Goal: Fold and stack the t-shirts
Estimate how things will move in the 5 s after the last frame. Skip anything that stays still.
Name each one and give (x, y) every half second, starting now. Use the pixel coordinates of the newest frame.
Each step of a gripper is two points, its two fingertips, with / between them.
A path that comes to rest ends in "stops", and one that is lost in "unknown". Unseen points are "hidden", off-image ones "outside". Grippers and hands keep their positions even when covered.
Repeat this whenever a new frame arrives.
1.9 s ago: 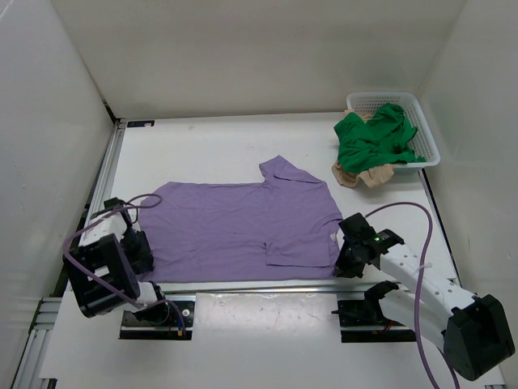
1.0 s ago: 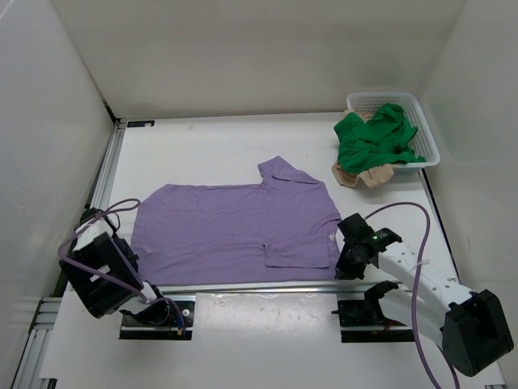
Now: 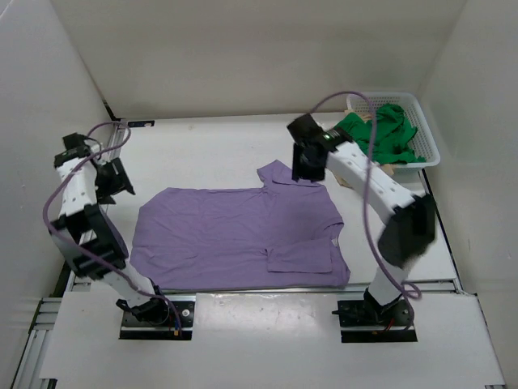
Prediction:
robot's left gripper: (116, 201)/(134, 192) (147, 194)/(165, 189) (155, 197)/(171, 194) stops
robot's right gripper: (298, 180)/(311, 181) (269, 174)/(282, 174) (275, 178)/(284, 177) (272, 177)/(283, 177) (279, 176)/(279, 176) (279, 180)/(284, 179) (270, 178)/(275, 177) (270, 179)/(274, 179) (272, 179)/(275, 179) stops

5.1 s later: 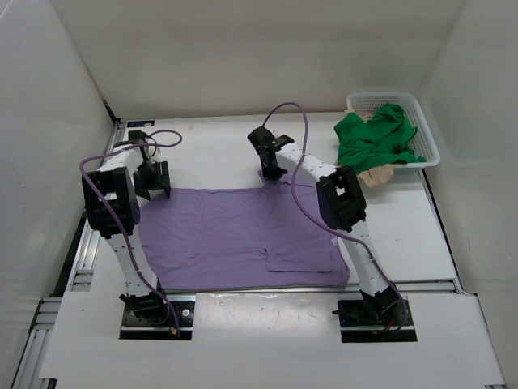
purple t-shirt: (240, 233) (240, 233) (240, 235) (240, 244) (241, 249) (241, 250) (241, 250) (241, 250) (241, 250) (241, 250) (237, 227)
robot's left gripper: (151, 199)/(169, 195) (151, 197)/(168, 193) (161, 203)/(161, 203) (155, 209)/(155, 209) (158, 262)/(176, 260) (150, 236)/(168, 234) (146, 249)/(163, 250) (147, 254)/(163, 255) (123, 234)/(148, 228) (132, 245)/(152, 240) (140, 238)/(157, 236)
robot's right gripper: (276, 178)/(276, 178) (279, 170)/(279, 170) (292, 178)/(292, 178) (323, 208)/(323, 208) (334, 233)/(334, 233) (333, 235)/(333, 235) (333, 240)/(333, 240) (333, 240)/(333, 240) (332, 235)/(332, 235) (328, 234)/(328, 234) (320, 217)/(320, 217)

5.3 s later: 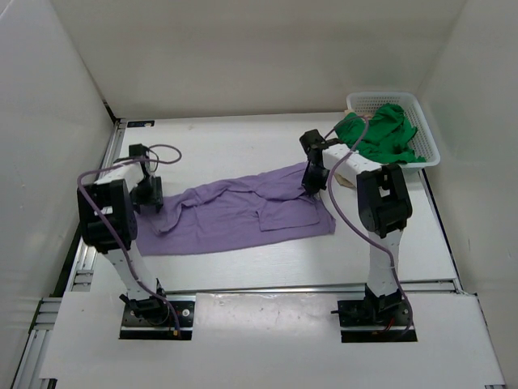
purple t-shirt: (234, 213) (232, 203) (232, 203) (232, 203) (232, 203) (231, 200) (230, 196) (228, 198) (226, 200) stops
robot's left gripper: (141, 212)/(157, 211) (141, 195)/(160, 192) (152, 214)/(170, 209) (158, 214)/(169, 213) (159, 210)/(159, 210) (144, 164)/(144, 164) (133, 156)/(133, 156) (141, 159)/(141, 159) (138, 186)/(138, 186) (133, 188)/(134, 188) (122, 196)/(141, 195)
robot's right gripper: (311, 194)/(311, 194) (310, 194)/(310, 194) (310, 194)/(310, 194) (310, 196)/(310, 196) (311, 196)/(311, 196) (322, 143)/(322, 143) (317, 140)/(317, 140) (314, 145)/(314, 145) (317, 167)/(317, 167) (318, 177)/(318, 177) (315, 181)/(315, 181)

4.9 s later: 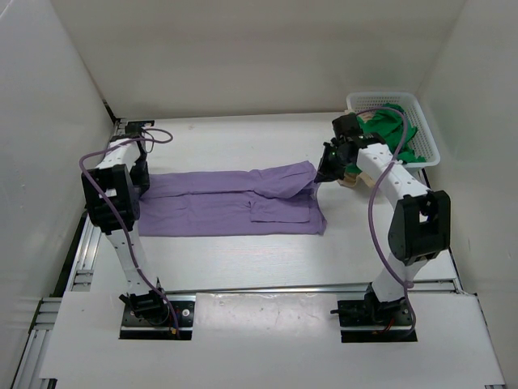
robot's left gripper: (126, 196)/(140, 196) (156, 149)/(173, 151) (275, 171)/(285, 176) (276, 181)/(287, 188) (277, 187)/(281, 189) (276, 184)/(278, 185) (266, 183)/(268, 184) (257, 194)/(262, 197) (261, 173)/(267, 176) (254, 170)/(265, 175) (240, 159)/(258, 167)
robot's right gripper: (316, 180)/(316, 180) (304, 152)/(304, 152) (306, 155)/(306, 155) (305, 156)/(305, 156) (305, 158)/(305, 158) (308, 166)/(308, 166) (312, 178)/(312, 178) (305, 196)/(305, 196) (306, 165)/(306, 165) (307, 169)/(307, 169) (307, 166)/(312, 168)

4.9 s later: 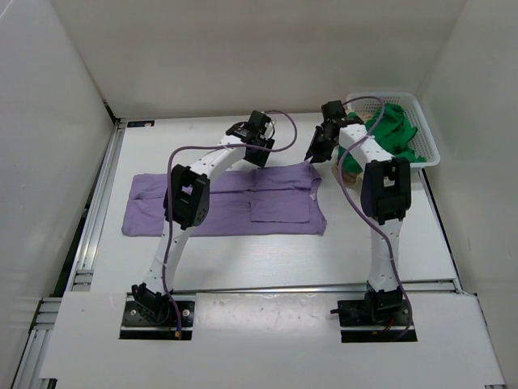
purple t-shirt: (226, 202) (226, 202) (226, 202) (222, 198) (218, 193) (220, 191) (220, 191) (220, 191) (220, 191) (231, 195) (247, 199)
robot's left gripper: (243, 157)/(259, 164) (195, 165)/(214, 170) (129, 179)/(150, 177) (116, 197)/(136, 192) (130, 218)/(154, 211) (122, 231)/(148, 222) (103, 221)/(129, 210) (104, 227)/(131, 214) (103, 227)/(130, 214) (110, 228)/(137, 216) (116, 215)/(144, 206)
robot's right gripper: (306, 160)/(310, 162) (315, 193)/(324, 197) (316, 223)/(326, 228) (305, 198)/(305, 198) (282, 114)/(290, 126) (302, 115)/(313, 128) (248, 194)/(262, 202) (203, 250)/(214, 260) (190, 248)/(197, 256) (219, 261)/(219, 261) (271, 265)/(271, 265)

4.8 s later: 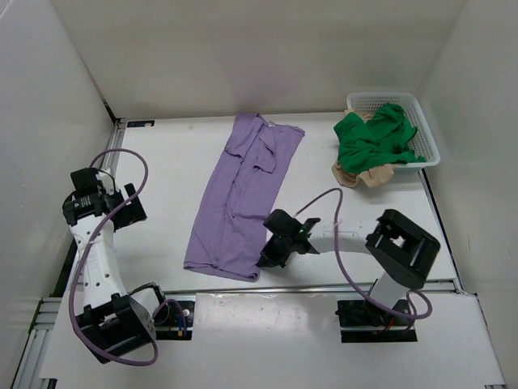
purple t-shirt: (242, 199) (253, 200) (255, 201) (255, 201) (255, 201) (255, 201) (254, 197) (253, 193) (253, 187) (253, 181) (254, 176)
robot's left gripper: (116, 229)/(143, 217) (111, 178)/(141, 171) (200, 234)/(221, 244) (221, 212)/(240, 227) (202, 269)/(218, 278) (214, 267)/(222, 271) (219, 271)/(219, 271) (210, 278)/(210, 278) (213, 229)/(213, 229) (218, 183)/(218, 183) (223, 175)/(223, 175)
robot's right gripper: (258, 264)/(258, 264) (281, 264)/(282, 264) (279, 270)/(289, 272) (284, 265)/(294, 267) (288, 268)/(298, 270) (285, 271)/(295, 273) (283, 277)/(287, 278) (281, 281)/(281, 281) (277, 224)/(277, 224) (280, 187)/(280, 187) (284, 184)/(284, 184)

